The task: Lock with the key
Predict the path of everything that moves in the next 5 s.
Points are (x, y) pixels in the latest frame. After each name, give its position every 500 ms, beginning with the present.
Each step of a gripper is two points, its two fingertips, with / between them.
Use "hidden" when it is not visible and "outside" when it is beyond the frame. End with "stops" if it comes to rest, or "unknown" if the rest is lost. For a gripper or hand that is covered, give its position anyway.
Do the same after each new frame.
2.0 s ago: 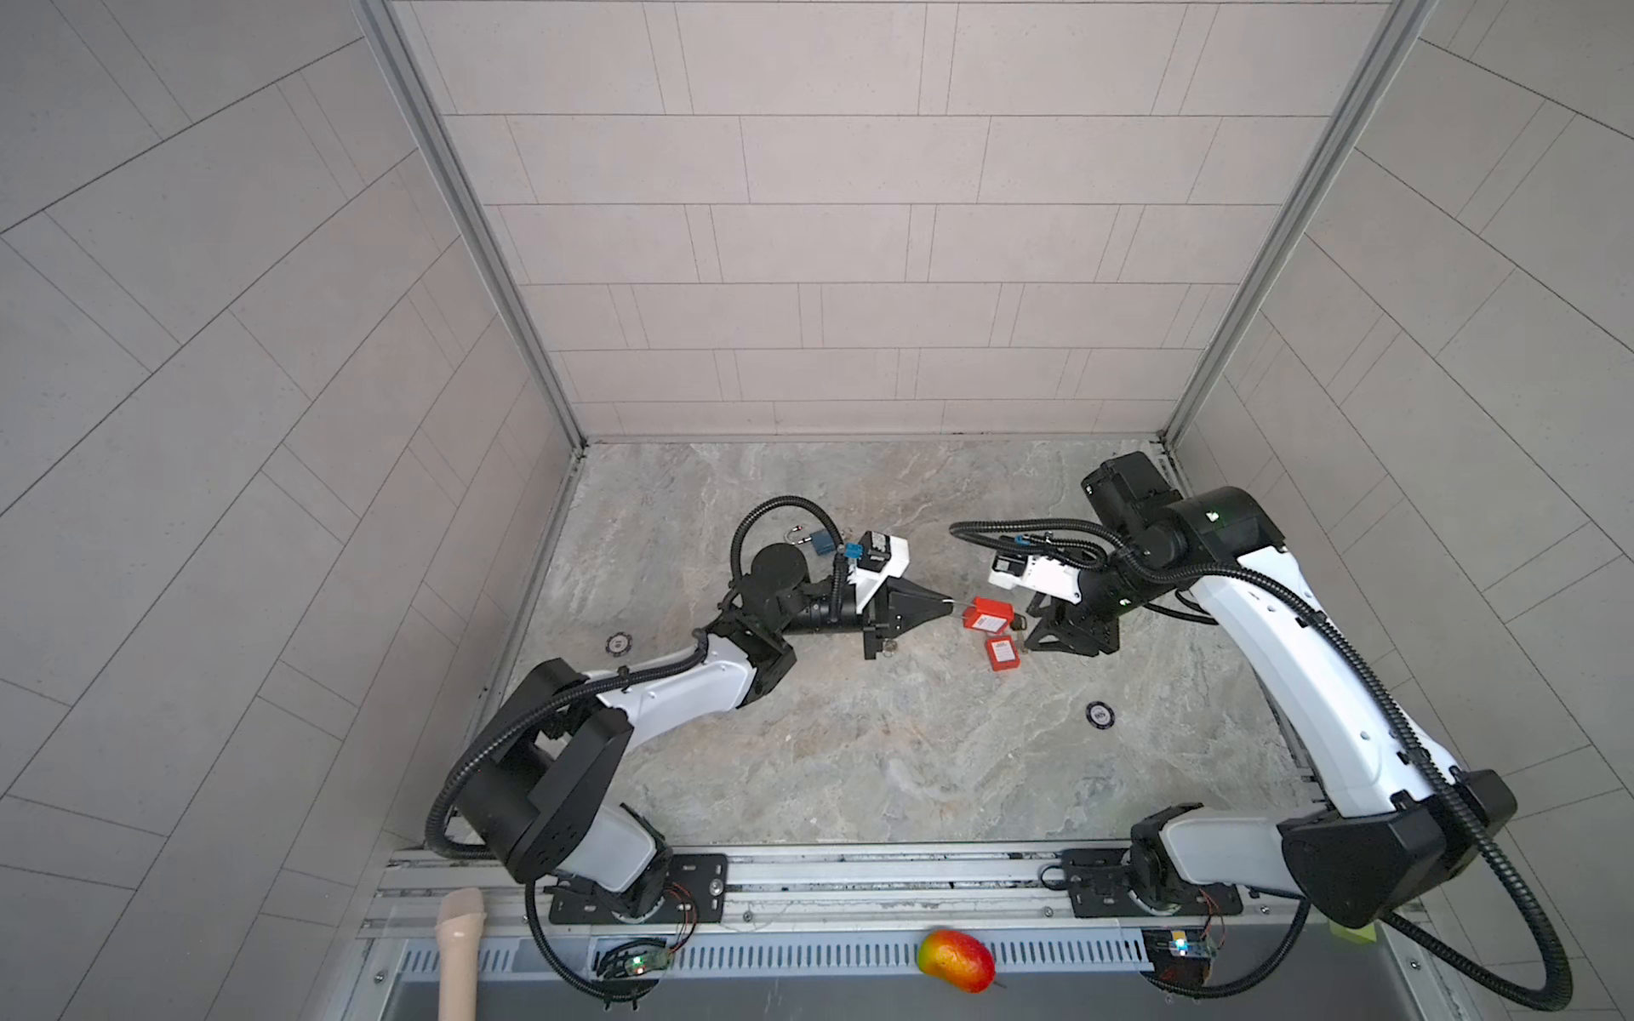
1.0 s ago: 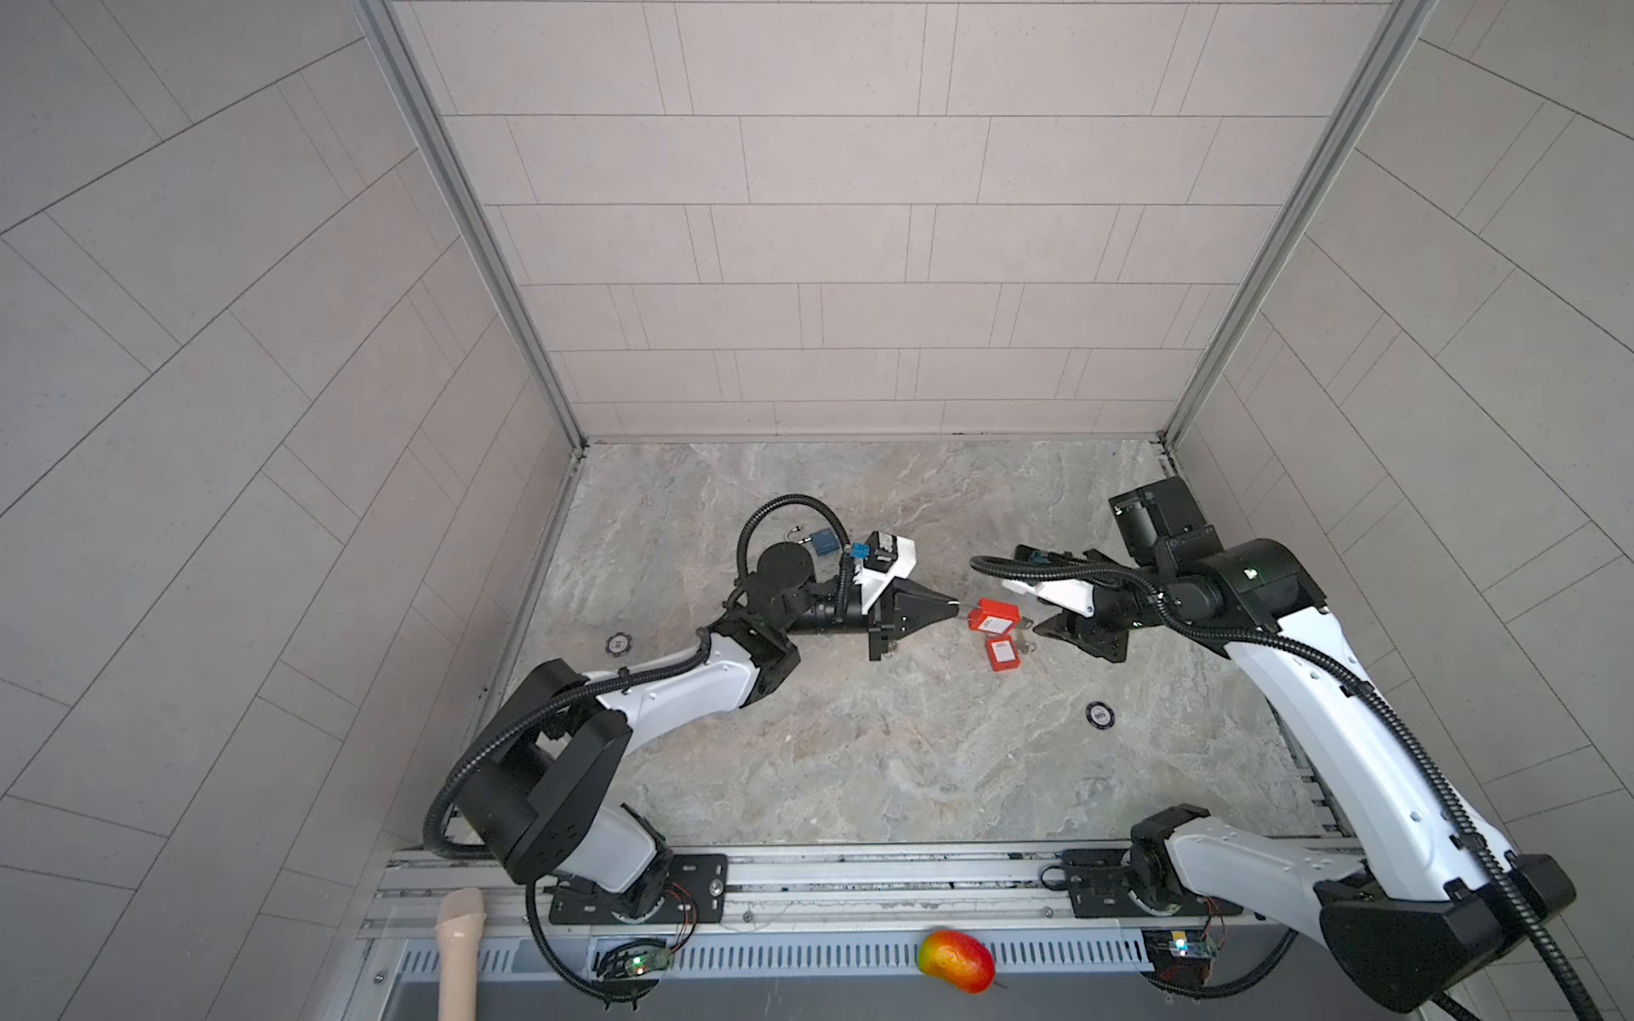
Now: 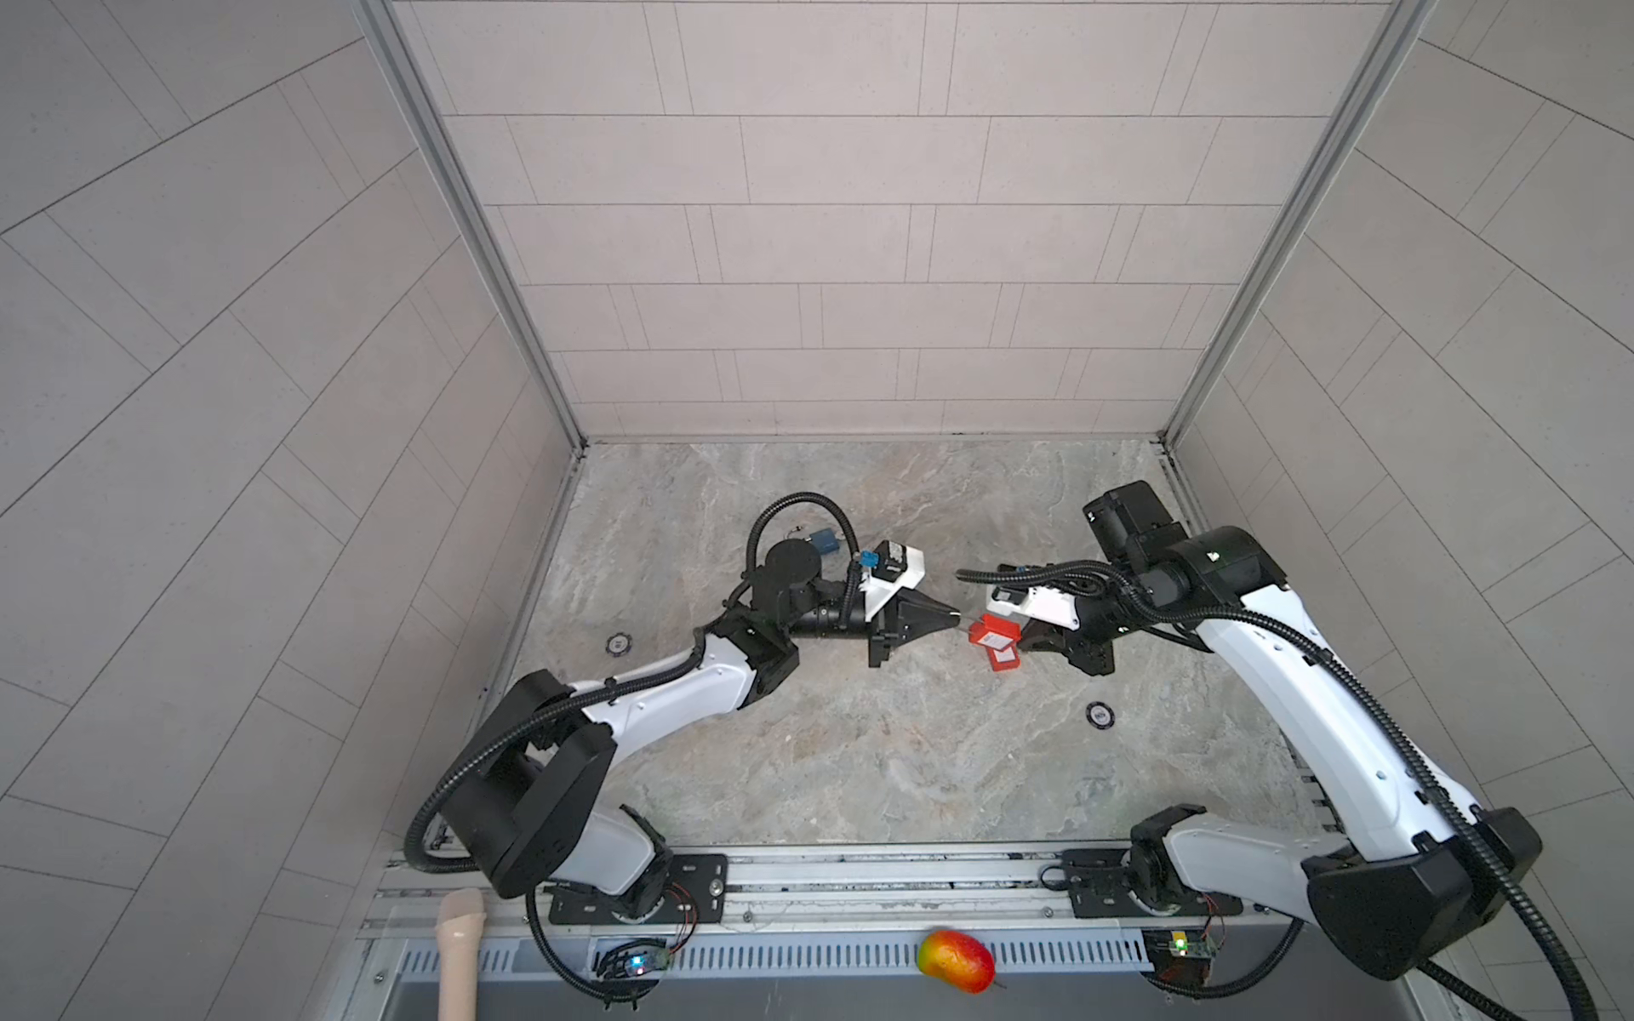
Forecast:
red padlock: (985, 628) (983, 627) (981, 626) (980, 628) (960, 614) (953, 610) (940, 639) (943, 656) stops
left gripper: (963, 613)/(960, 623) (959, 612)/(957, 622) (956, 610)/(954, 621) (955, 613)/(952, 623) (937, 604)/(934, 614) (937, 594)/(932, 604) (935, 619)/(926, 627) (945, 636)/(934, 641) (949, 640)/(937, 643) (953, 629)/(935, 636) (957, 615)/(932, 628)
right gripper: (1024, 636)/(1019, 646) (1021, 633)/(1017, 644) (1017, 631)/(1014, 642) (1019, 638)/(1016, 648) (1030, 649)/(1030, 660) (1043, 638)/(1043, 648) (1055, 625)/(1057, 635) (1039, 637)/(1041, 647) (1022, 645)/(1024, 655) stops

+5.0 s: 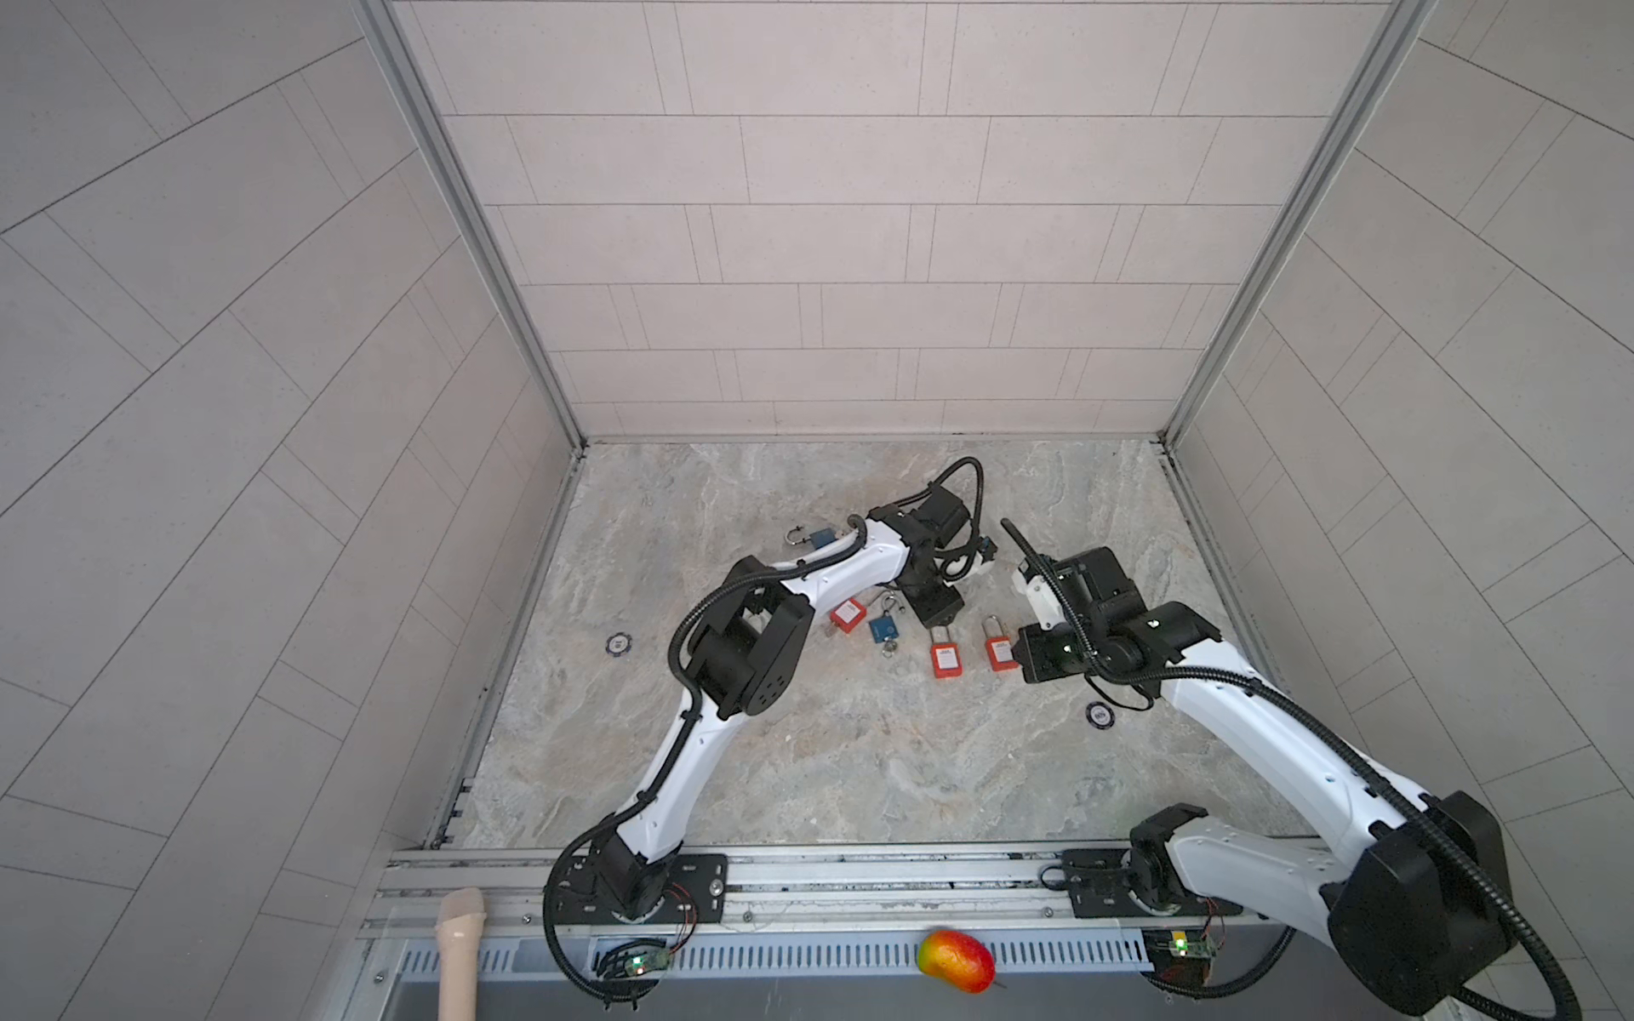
blue padlock: (883, 625) (883, 625) (883, 625) (883, 625) (883, 625) (883, 625) (883, 625) (885, 625) (896, 622) (920, 617) (923, 634)
left gripper: (957, 615)/(932, 628) (887, 597)/(861, 620) (864, 603)/(835, 633) (857, 601)/(825, 634) (834, 594)/(804, 631) (823, 593)/(796, 631) (818, 594)/(792, 632) (814, 596)/(788, 635) (813, 595)/(799, 632) (825, 587)/(846, 614) (869, 587)/(883, 620)
right gripper: (1011, 648)/(1014, 659) (978, 653)/(982, 663) (962, 660)/(969, 668) (956, 638)/(975, 645) (904, 626)/(929, 630) (876, 628)/(907, 628) (870, 633)/(903, 628) (869, 636)/(900, 628) (885, 631)/(906, 627) (916, 622)/(930, 630) (924, 642)/(934, 650)

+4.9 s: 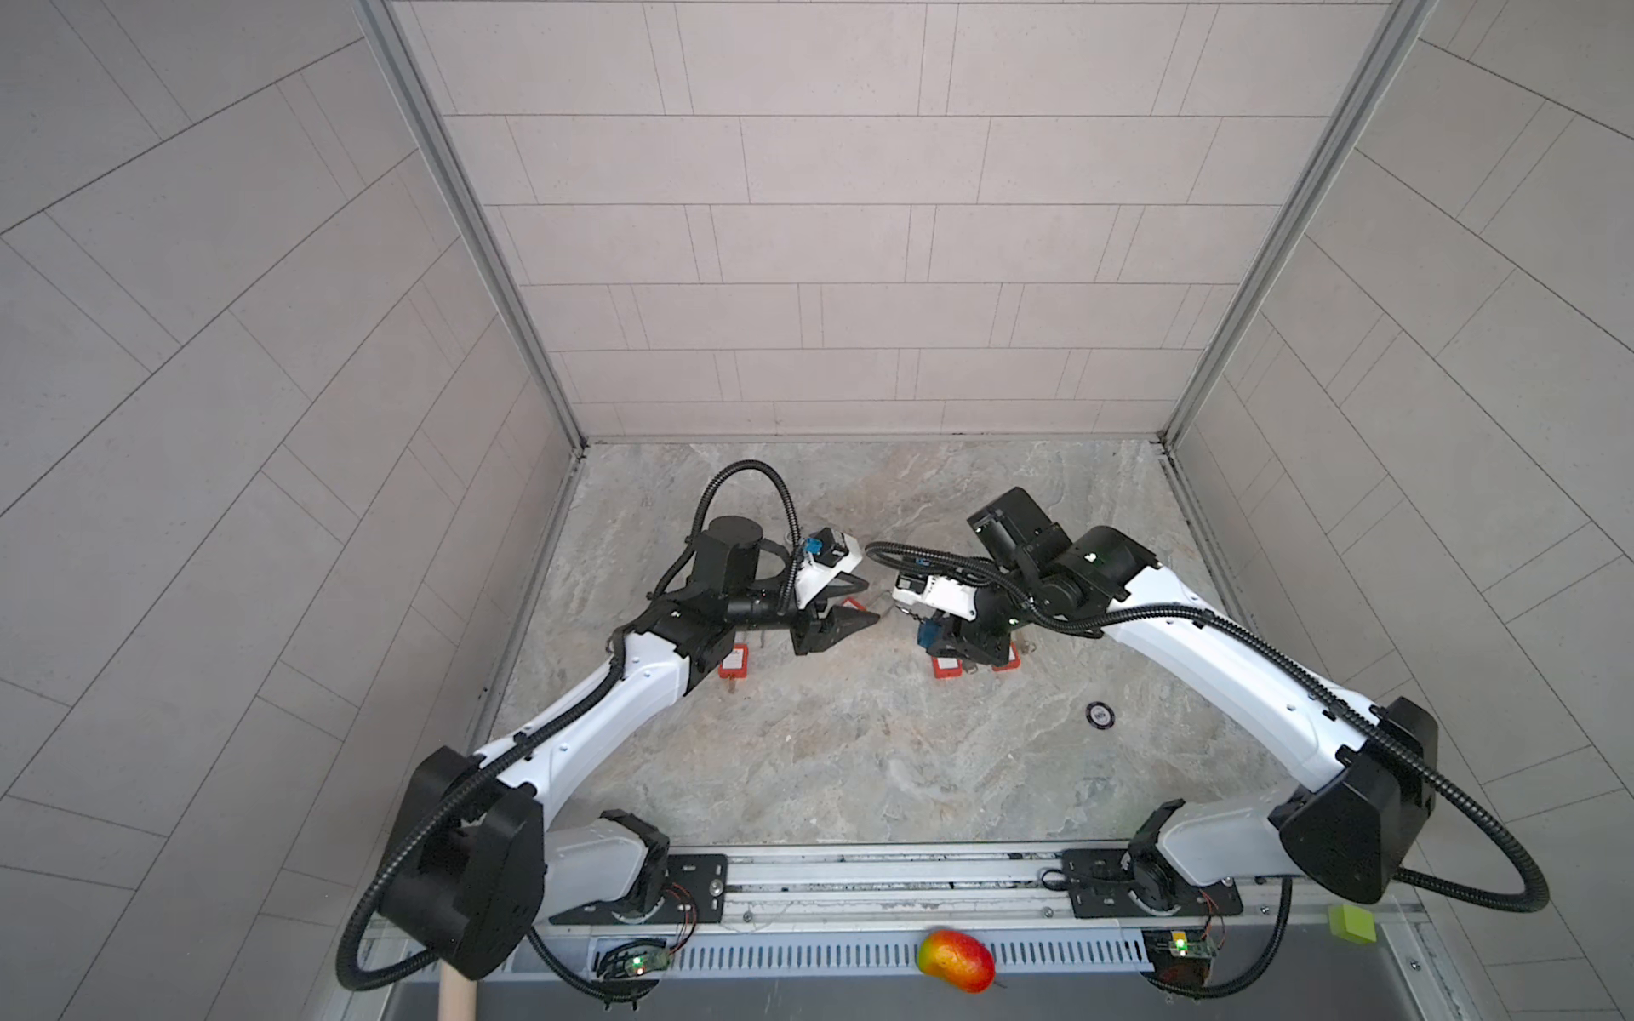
blue padlock: (924, 633) (918, 639) (917, 641) (918, 642) (920, 643) (929, 642) (948, 638) (953, 638) (957, 636) stops
left gripper: (866, 585)/(881, 618) (883, 598)/(892, 627) (892, 614)/(898, 632) (899, 630)/(900, 640) (902, 636)/(902, 643) (911, 634)/(911, 643) (933, 630)/(930, 640) (938, 629)/(935, 639) (943, 626)/(940, 636) stops
right gripper: (924, 641)/(934, 648) (922, 646)/(933, 656) (922, 648)/(932, 659) (923, 647)/(932, 660) (925, 645)/(933, 661) (936, 640)/(941, 658) (961, 630)/(958, 651) (964, 630)/(961, 653) (967, 628)/(964, 652) stops

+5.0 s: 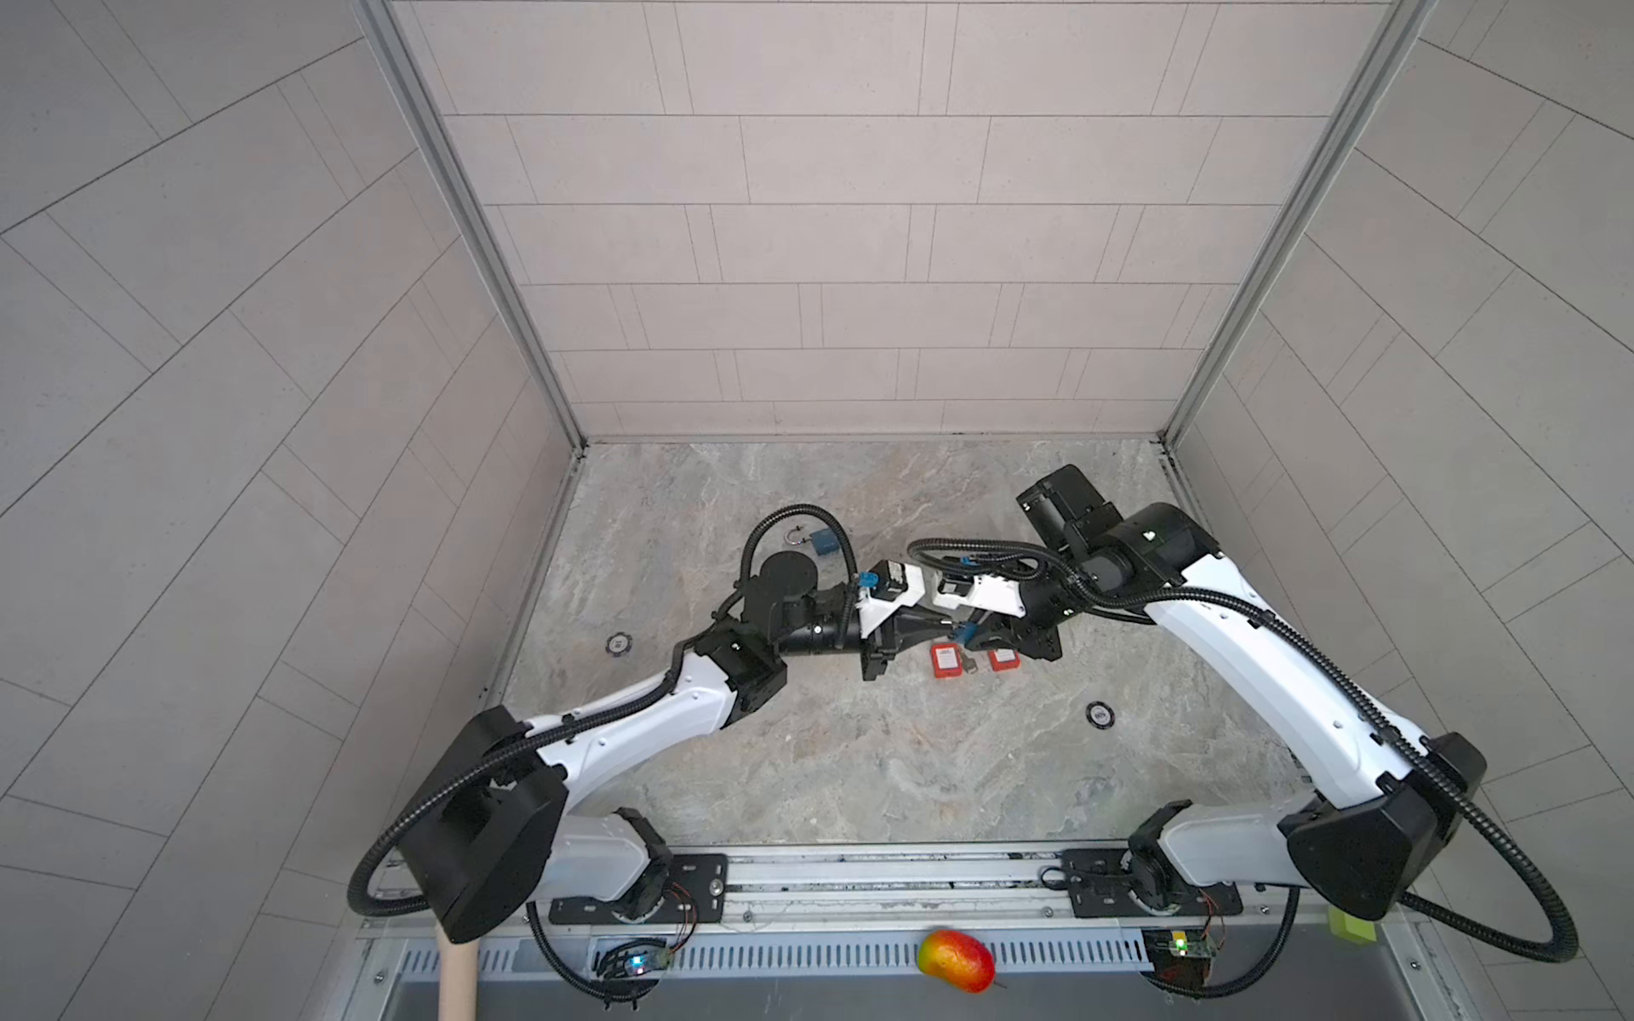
blue padlock: (965, 630) (965, 629) (964, 629) (961, 634) (958, 640) (942, 634) (906, 648) (890, 669) stops
left gripper: (952, 620)/(950, 630) (954, 620)/(951, 630) (954, 621)/(951, 631) (949, 624)/(946, 634) (946, 629)/(943, 639) (929, 623)/(927, 633) (898, 636)/(892, 645) (888, 656)/(880, 663) (896, 669)/(886, 674) (904, 657)/(883, 663) (902, 620)/(870, 631)
right gripper: (975, 623)/(968, 648) (973, 620)/(961, 641) (972, 619)/(958, 637) (980, 628)/(975, 642) (983, 638)/(980, 650) (994, 655)/(993, 666) (1001, 645)/(1002, 655) (990, 637)/(993, 647) (973, 643)/(975, 653) (968, 655)/(973, 665) (961, 661)/(966, 671)

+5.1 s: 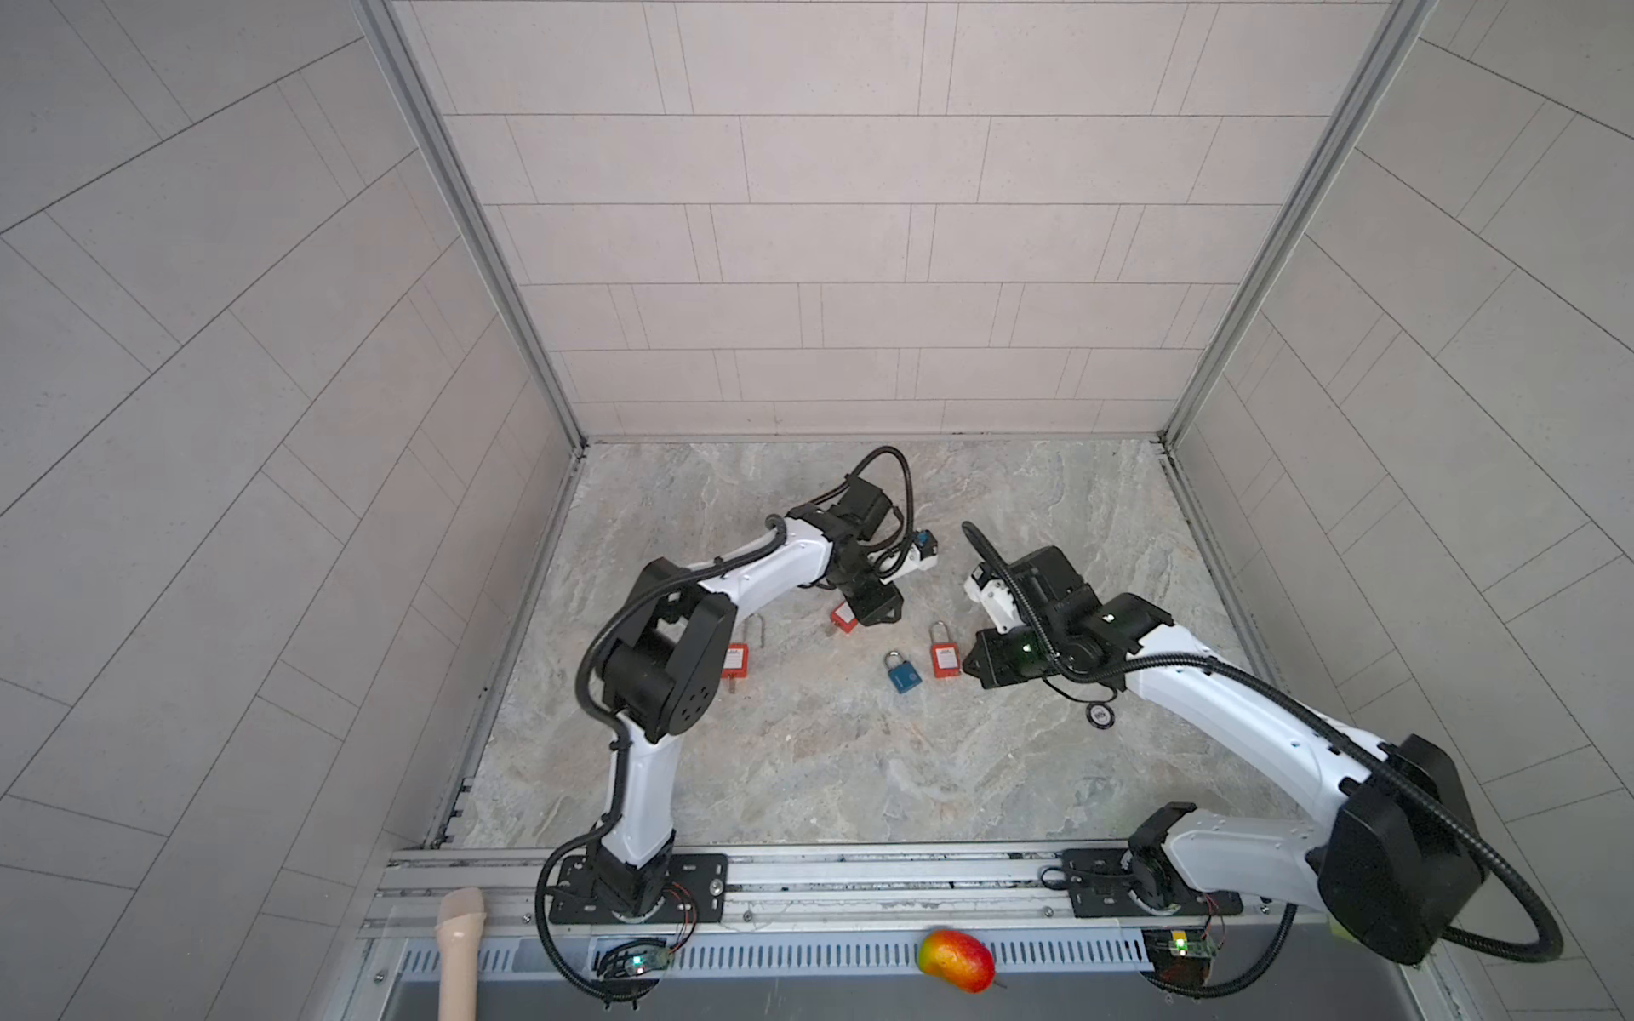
left gripper: (901, 613)/(868, 625) (837, 617)/(806, 647) (827, 610)/(792, 651) (827, 610)/(792, 651) (829, 609)/(795, 649) (845, 597)/(820, 635) (870, 585)/(852, 621) (878, 586)/(861, 622) (873, 590)/(866, 622) (822, 610)/(870, 619) (799, 617)/(855, 597)
right gripper: (960, 661)/(965, 671) (922, 659)/(929, 664) (919, 669)/(927, 674) (904, 674)/(917, 674) (908, 659)/(931, 662) (924, 602)/(941, 629) (947, 562)/(960, 605) (972, 565)/(980, 608) (991, 566)/(996, 610) (988, 564)/(994, 610) (965, 567)/(971, 613)

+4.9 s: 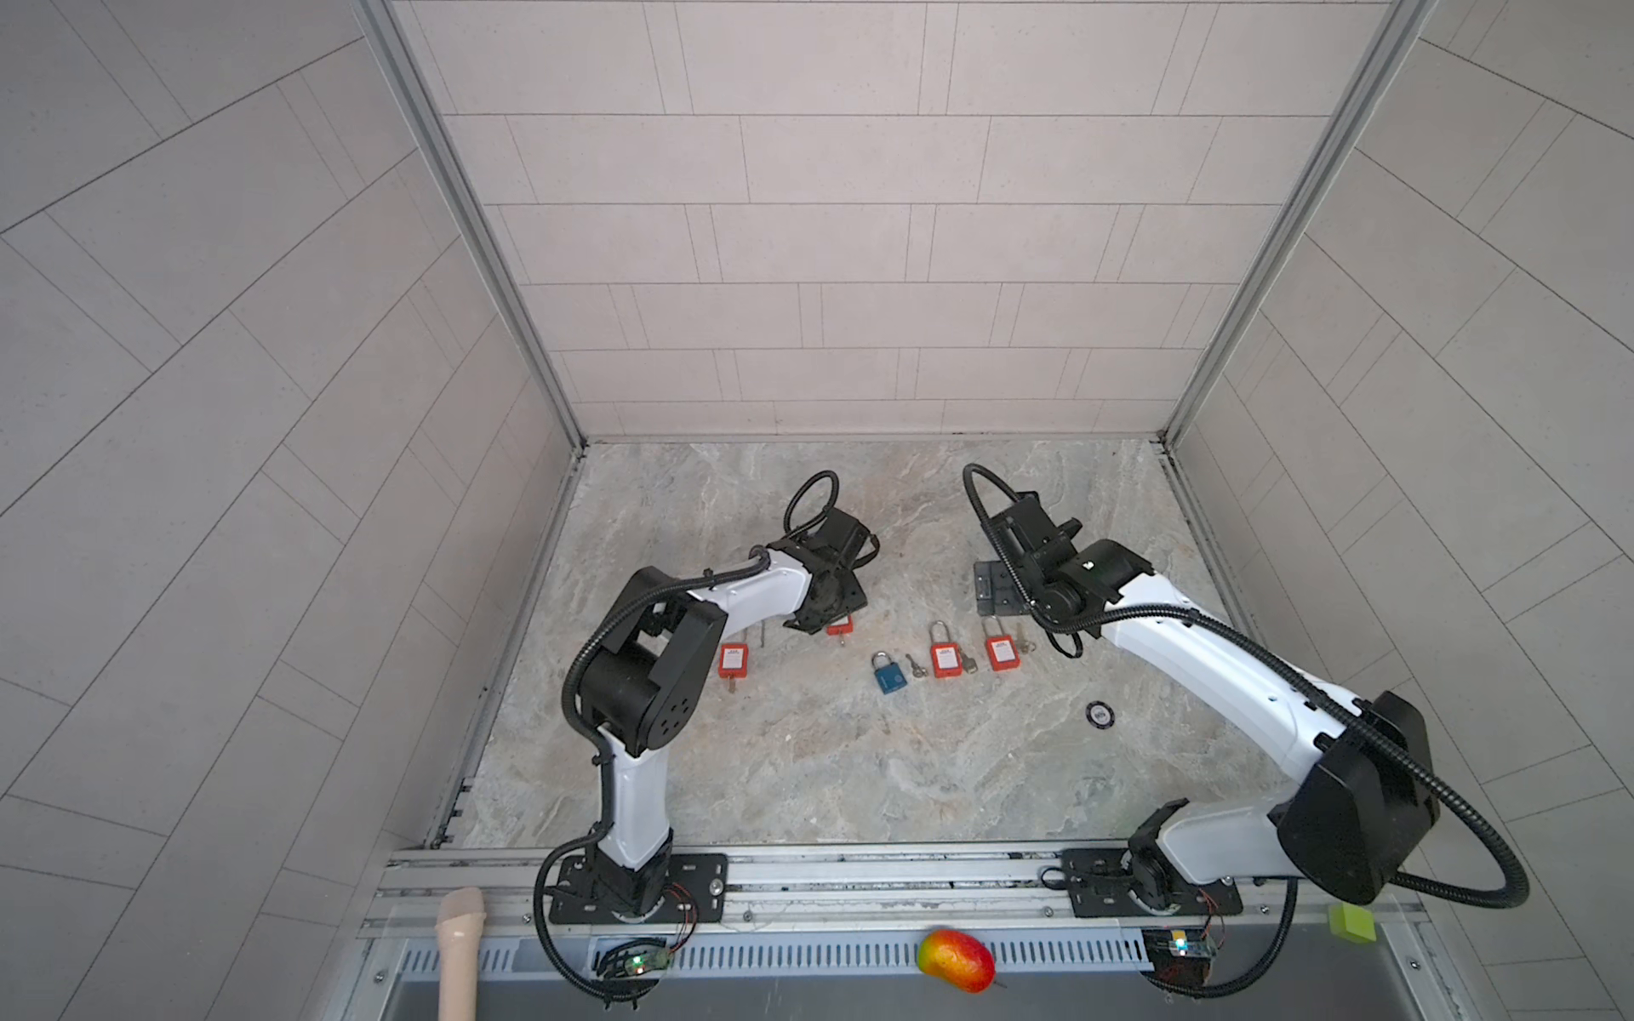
red padlock: (842, 610) (842, 610) (842, 610) (842, 610) (844, 610) (849, 607) (872, 598) (887, 600) stops
left gripper: (804, 628)/(863, 607) (769, 551)/(804, 537) (743, 541)/(756, 587) (754, 547)/(759, 594) (759, 552)/(762, 599) (762, 557)/(766, 602) (785, 561)/(803, 597) (820, 573)/(839, 601) (849, 590)/(856, 607) (860, 598)/(861, 609) (871, 601)/(871, 611)
right gripper: (975, 567)/(980, 613) (899, 575)/(911, 617) (830, 620)/(868, 613) (823, 622)/(866, 614) (823, 622)/(864, 614) (833, 619)/(864, 613) (876, 602)/(886, 616) (904, 601)/(901, 625) (906, 612)/(904, 635) stops

